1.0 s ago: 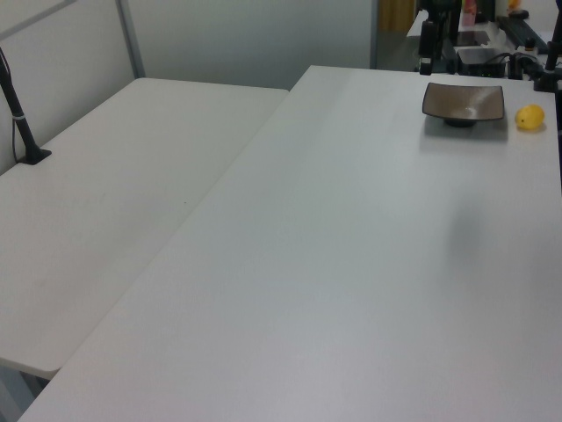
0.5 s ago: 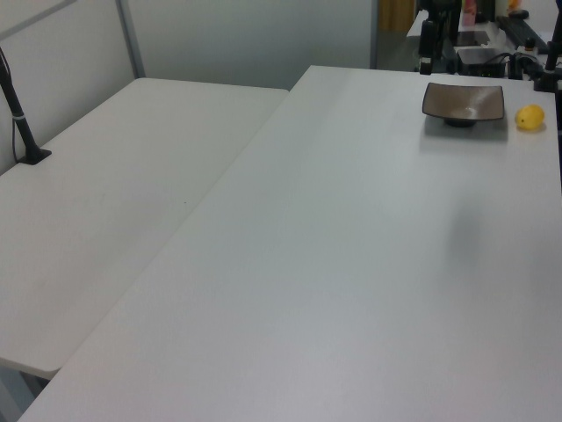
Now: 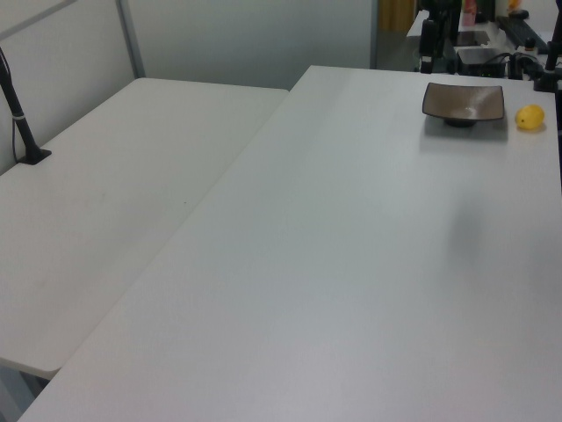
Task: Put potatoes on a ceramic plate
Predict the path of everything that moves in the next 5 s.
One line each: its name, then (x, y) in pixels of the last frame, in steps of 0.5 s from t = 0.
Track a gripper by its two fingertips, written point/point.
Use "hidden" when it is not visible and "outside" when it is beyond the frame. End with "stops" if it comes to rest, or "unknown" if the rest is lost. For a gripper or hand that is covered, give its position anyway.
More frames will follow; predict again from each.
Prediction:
gripper: (437, 59)/(427, 74) (445, 55)/(438, 70) (479, 47)/(487, 63) (505, 49)/(522, 66) (520, 71)/(540, 87) (528, 84)/(553, 96) (532, 98)/(559, 109) (527, 105)/(554, 116) (526, 109)/(552, 119) (529, 112)/(547, 120) (528, 104)/(547, 112)

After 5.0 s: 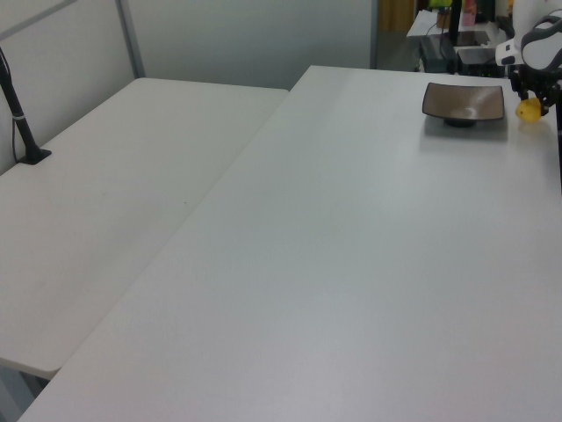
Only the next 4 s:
yellow potato: (530, 110) (526, 94) (495, 92) (462, 94) (467, 106) (465, 104) (460, 99) (462, 101) (465, 105)
gripper: (528, 105)/(547, 113) (527, 89)/(542, 98) (500, 88)/(504, 99) (490, 88)/(493, 104) (489, 84)/(487, 98) (470, 83)/(462, 95) (443, 86)/(431, 100) (416, 96)/(405, 113) (419, 97)/(409, 115)

